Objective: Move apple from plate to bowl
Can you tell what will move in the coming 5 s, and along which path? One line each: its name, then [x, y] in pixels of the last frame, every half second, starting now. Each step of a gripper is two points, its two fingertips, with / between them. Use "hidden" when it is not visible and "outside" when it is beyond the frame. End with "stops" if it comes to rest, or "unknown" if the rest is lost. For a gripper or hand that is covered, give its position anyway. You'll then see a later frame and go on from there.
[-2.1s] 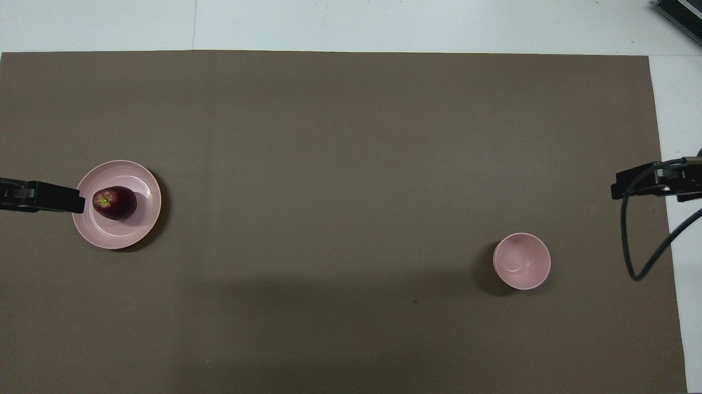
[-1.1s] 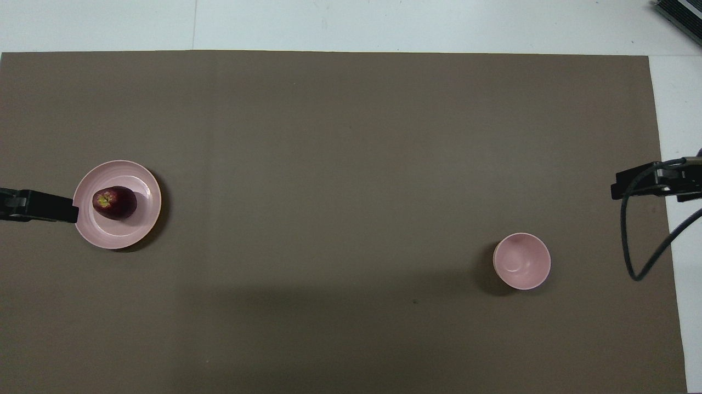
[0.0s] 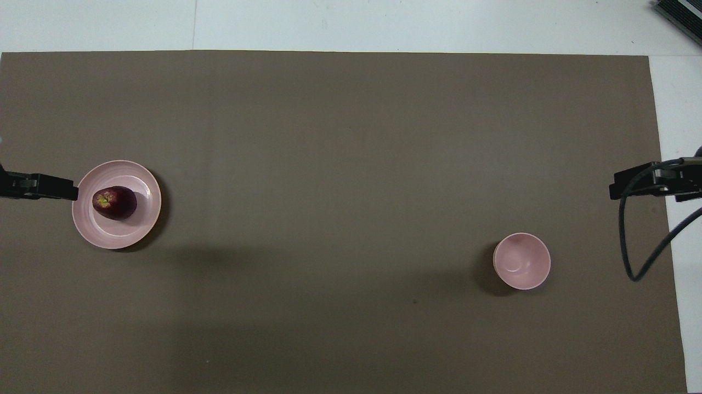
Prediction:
dark red apple: [114, 202] [114, 202] [114, 202] [115, 202] [119, 193] [132, 178] [160, 172] [213, 181] [261, 199] [297, 219] [304, 215]
robot's left gripper: [73, 192]/[18, 191] [115, 190]/[71, 190] [131, 204]/[92, 205] [132, 203]/[96, 204] [133, 201]/[103, 201] [142, 170]/[113, 170] [173, 173]/[150, 174] [225, 180]/[204, 181] [273, 201]/[254, 201] [306, 222]/[285, 221] [317, 216]/[294, 216]
robot's right gripper: [677, 194]/[615, 192] [675, 195]/[614, 193] [669, 199]/[607, 198] [619, 217]/[564, 213] [584, 224]/[533, 215] [518, 243]/[474, 217] [453, 237]/[420, 197] [386, 235]/[362, 187] [338, 230]/[325, 178] [314, 234]/[302, 183] [307, 240]/[296, 188]

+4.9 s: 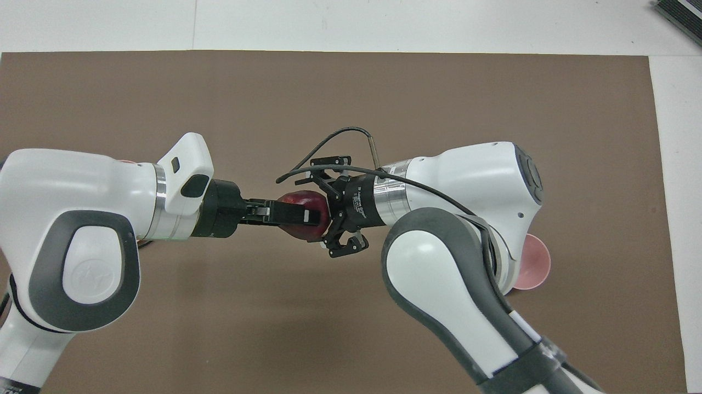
dark red apple: [304, 214] [306, 216] [315, 216] [378, 203] [437, 219] [502, 237] [526, 256] [521, 263] stops
robot's left gripper: [316, 216]/[292, 215] [319, 214]/[296, 215] [326, 215]/[302, 217] [314, 216]/[277, 221] [185, 217]/[132, 215] [106, 202]/[43, 199] [93, 184]/[29, 181] [93, 185]/[29, 182] [78, 181]/[14, 181] stops
robot's right gripper: [311, 237]/[300, 185] [301, 238]/[292, 198] [307, 240]/[298, 200] [376, 226]/[365, 187] [446, 241]/[424, 209] [518, 246]/[489, 224] [536, 264]/[509, 248] [534, 269]/[507, 254] [568, 248]/[525, 232] [627, 196]/[573, 192] [667, 182]/[605, 179]

